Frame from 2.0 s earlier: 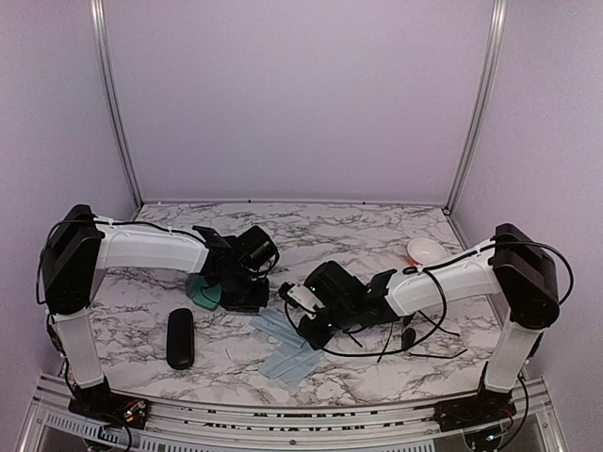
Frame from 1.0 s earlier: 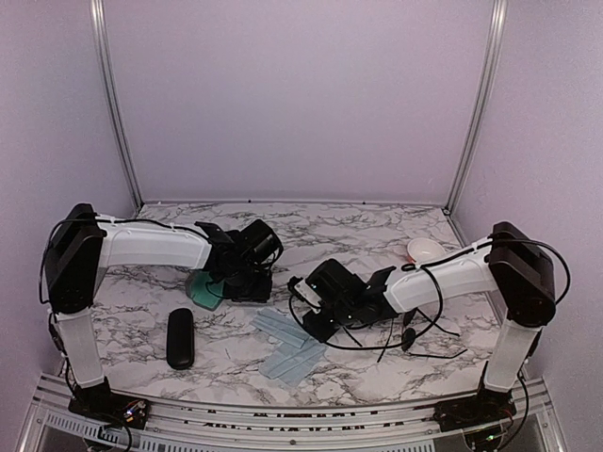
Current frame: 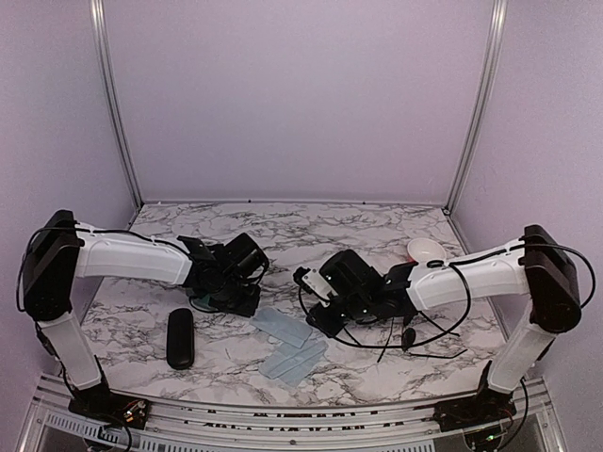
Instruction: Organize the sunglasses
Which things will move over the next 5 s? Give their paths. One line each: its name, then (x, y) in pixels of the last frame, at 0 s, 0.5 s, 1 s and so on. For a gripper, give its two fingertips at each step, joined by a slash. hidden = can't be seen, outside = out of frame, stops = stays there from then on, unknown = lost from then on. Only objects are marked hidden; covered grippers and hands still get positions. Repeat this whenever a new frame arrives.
light blue cleaning cloth: (281, 327) (281, 327) (281, 327) (281, 327) (281, 327) (281, 327) (282, 327) (283, 328) (289, 330) (293, 331) (297, 331)
robot's left gripper: (242, 307)/(252, 309) (236, 314)/(246, 315) (245, 310)/(254, 313) (241, 310)/(252, 318) (240, 307)/(253, 318) (239, 303)/(252, 315) (239, 311)/(252, 325) (249, 319)/(257, 337) (255, 314)/(262, 334) (260, 323)/(265, 343) (267, 331)/(270, 348)
robot's right gripper: (309, 320)/(317, 313) (286, 335)/(290, 329) (290, 342)/(293, 337) (293, 345)/(295, 342) (294, 347)/(297, 343) (297, 344)/(297, 344) (303, 341)/(303, 341) (308, 339)/(308, 339) (315, 345)/(315, 345) (321, 344)/(321, 344) (322, 342)/(322, 342)

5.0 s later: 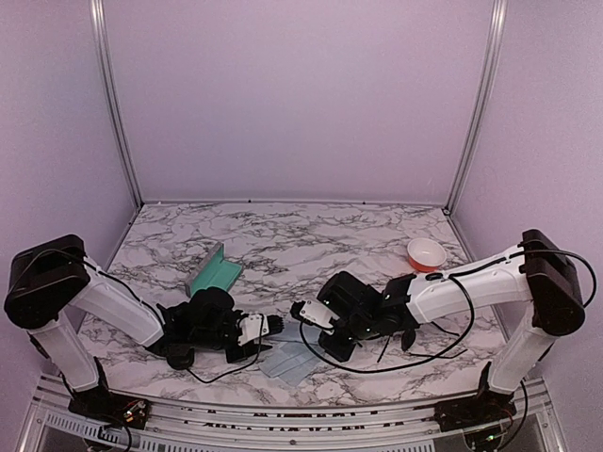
light blue cleaning cloth: (297, 331) (300, 331) (286, 310) (253, 302) (232, 287) (223, 288) (220, 287) (220, 287) (220, 286) (226, 280) (226, 281)
robot's left gripper: (268, 331)/(271, 347) (274, 339)/(274, 339) (270, 315)/(270, 315) (248, 306)/(248, 306) (225, 296)/(225, 296) (209, 292)/(209, 292) (205, 293)/(205, 293) (203, 297)/(204, 298) (207, 290)/(207, 290) (213, 287)/(213, 287) (218, 290)/(218, 290)
robot's right gripper: (322, 342)/(322, 342) (323, 340)/(323, 340) (300, 285)/(300, 285) (267, 269)/(267, 269) (246, 258)/(246, 258) (241, 264)/(241, 264) (236, 259)/(236, 259) (236, 264)/(236, 264) (238, 260)/(238, 260) (244, 249)/(244, 249) (247, 253)/(247, 253)

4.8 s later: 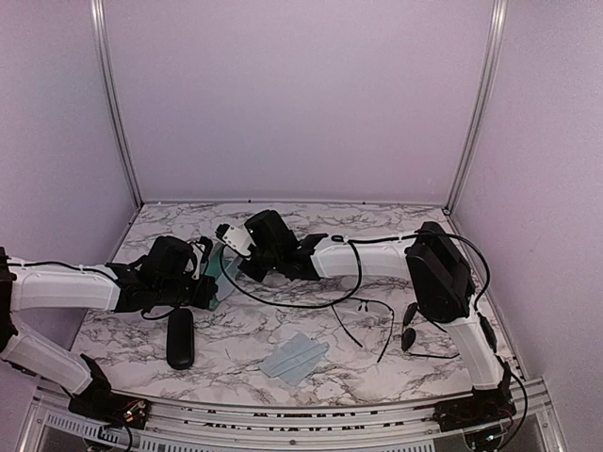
light blue cleaning cloth: (227, 281) (224, 283) (221, 285) (220, 285) (219, 285) (218, 283) (218, 282) (218, 281) (218, 282) stops
robot's left gripper: (216, 289)/(216, 289) (215, 293)/(215, 293) (206, 291)/(206, 291) (203, 293)/(203, 293) (198, 293)/(199, 293) (195, 295)/(197, 295) (190, 294)/(198, 296) (185, 283)/(207, 286) (199, 284)/(212, 284) (227, 271)/(246, 273) (218, 245)/(253, 250)
robot's right gripper: (247, 253)/(247, 253) (246, 258)/(246, 258) (239, 256)/(239, 256) (238, 262)/(238, 262) (236, 264)/(236, 264) (235, 261)/(237, 259) (234, 260)/(241, 252) (237, 262)/(245, 255) (252, 254)/(260, 247) (295, 250)/(304, 243) (343, 264)/(355, 257)

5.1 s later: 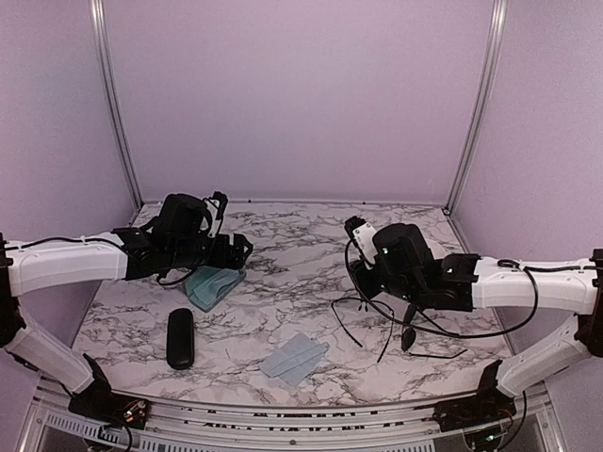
robot's left gripper: (218, 244)/(251, 248) (253, 272)/(280, 276) (302, 301)/(327, 305) (323, 311)/(345, 314) (269, 275)/(289, 281) (221, 278)/(246, 289) (217, 283)/(240, 296) (224, 289)/(246, 300) (225, 290)/(247, 297) (228, 252)/(253, 257) (288, 291)/(309, 298)
robot's right gripper: (348, 267)/(361, 260) (366, 293)/(378, 290) (371, 317)/(381, 315) (371, 319)/(382, 317) (364, 318)/(374, 316) (356, 323)/(364, 320) (356, 323)/(364, 321) (354, 324)/(362, 322) (354, 324)/(361, 322) (354, 312)/(363, 309) (378, 304)/(387, 302)

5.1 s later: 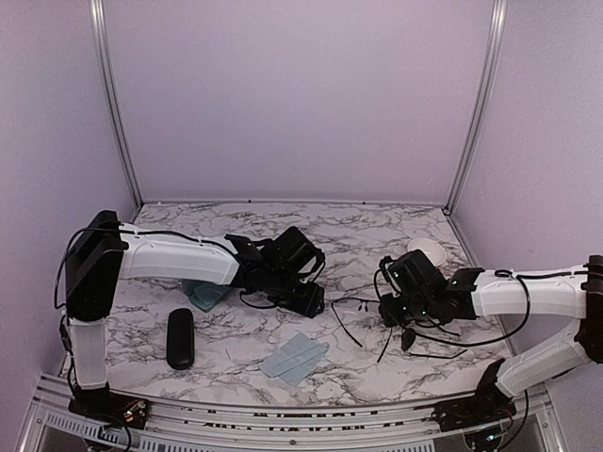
thin-framed clear glasses: (364, 321) (364, 321) (364, 321) (364, 321) (362, 317) (345, 311) (326, 311) stops
robot's left gripper: (302, 302)/(322, 308) (321, 303)/(338, 309) (328, 305)/(345, 311) (327, 308)/(344, 313) (317, 306)/(334, 314) (283, 281)/(297, 300) (265, 298)/(273, 315) (276, 302)/(282, 313) (274, 304)/(281, 317) (280, 317)/(286, 327) (283, 306)/(290, 312)
robot's right gripper: (381, 309)/(388, 307) (381, 314)/(388, 313) (384, 312)/(394, 310) (389, 313)/(396, 311) (388, 312)/(389, 312) (364, 294)/(365, 293) (333, 302)/(333, 302) (336, 307)/(337, 307) (338, 313)/(339, 313) (345, 307)/(346, 307) (337, 304)/(343, 296)

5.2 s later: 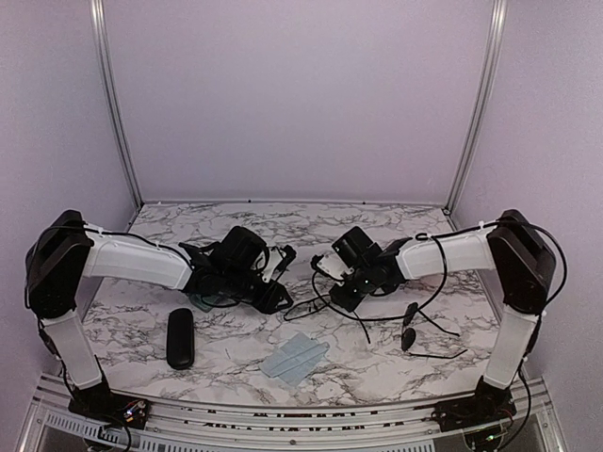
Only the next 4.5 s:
thin-framed clear glasses: (325, 311) (325, 310) (323, 310) (319, 314) (318, 319) (319, 318) (320, 318) (324, 319) (326, 317) (315, 301)
robot's left gripper: (282, 299)/(291, 304) (280, 294)/(289, 297) (281, 305)/(290, 308) (293, 316)/(301, 318) (298, 321)/(306, 323) (305, 303)/(314, 306) (314, 308)/(322, 312) (321, 311)/(325, 313) (324, 308)/(325, 309) (316, 295)/(317, 295)
robot's right gripper: (334, 300)/(342, 292) (361, 307)/(369, 303) (367, 322)/(372, 319) (335, 325)/(340, 322) (317, 317)/(321, 315) (334, 310)/(343, 306) (342, 313)/(353, 310) (343, 316)/(354, 312) (347, 317)/(358, 314) (355, 305)/(366, 302)

